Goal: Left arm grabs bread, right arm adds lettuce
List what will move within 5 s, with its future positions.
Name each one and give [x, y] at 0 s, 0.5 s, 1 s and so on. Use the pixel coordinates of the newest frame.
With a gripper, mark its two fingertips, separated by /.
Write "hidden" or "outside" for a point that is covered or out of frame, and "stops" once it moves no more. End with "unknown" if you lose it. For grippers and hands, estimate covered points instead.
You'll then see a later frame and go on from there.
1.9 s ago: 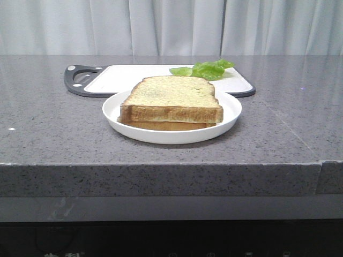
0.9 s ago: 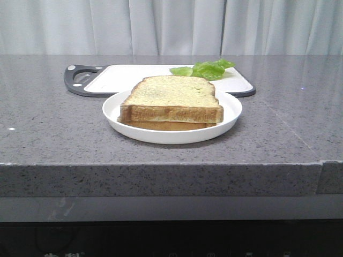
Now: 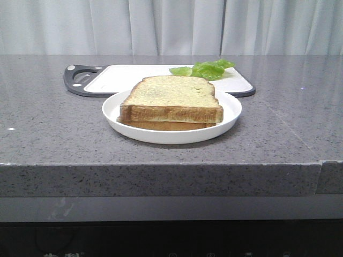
thick white bread slice: [171, 100] [171, 100] [171, 100] [171, 100] [171, 100] [171, 98] [159, 82] [69, 25] [4, 45] [3, 47] [3, 48]
robot's left gripper: outside outside outside [53, 42]/[81, 27] [128, 94]/[153, 80] [141, 99]/[150, 93] [141, 75]/[143, 74] outside outside outside outside
robot's right gripper: outside outside outside outside outside outside outside outside [322, 27]/outside [239, 28]/[264, 46] [216, 53]/[236, 70]

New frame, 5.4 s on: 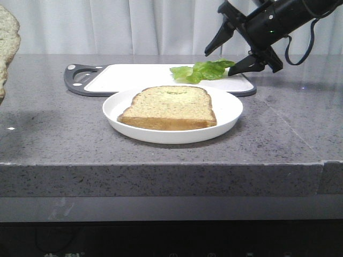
thick white bread slice: [4, 49] [4, 50] [4, 50] [3, 48] [3, 45] [3, 43] [3, 43] [3, 43] [58, 38] [127, 31] [165, 49]
green lettuce leaf: [202, 71] [202, 49] [202, 27] [194, 4] [184, 15] [166, 43] [168, 70] [180, 89] [183, 93] stops
robot's left gripper: outside outside outside outside outside outside outside outside outside outside [136, 49]/[137, 47]
robot's right gripper: [208, 54]/[226, 72] [211, 61]/[213, 63] [209, 13]/[210, 14] outside outside [185, 0]/[186, 3] [187, 53]/[188, 55] [195, 67]/[208, 87] [212, 58]/[232, 75] [280, 14]/[304, 25] [282, 11]/[306, 22]

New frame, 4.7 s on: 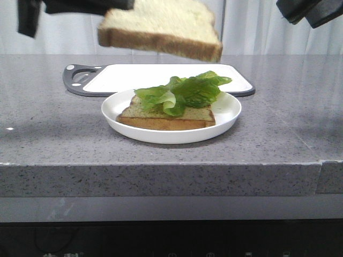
thick white bread slice: [161, 28] [168, 69] [169, 81] stops
robot's left gripper: [123, 6]/[124, 4] [138, 66]/[139, 64] [133, 75]/[148, 47] [55, 57]/[77, 34] outside stops
robot's right gripper: [282, 11]/[306, 22] [283, 12]/[307, 22] [286, 11]/[310, 21] outside outside stops

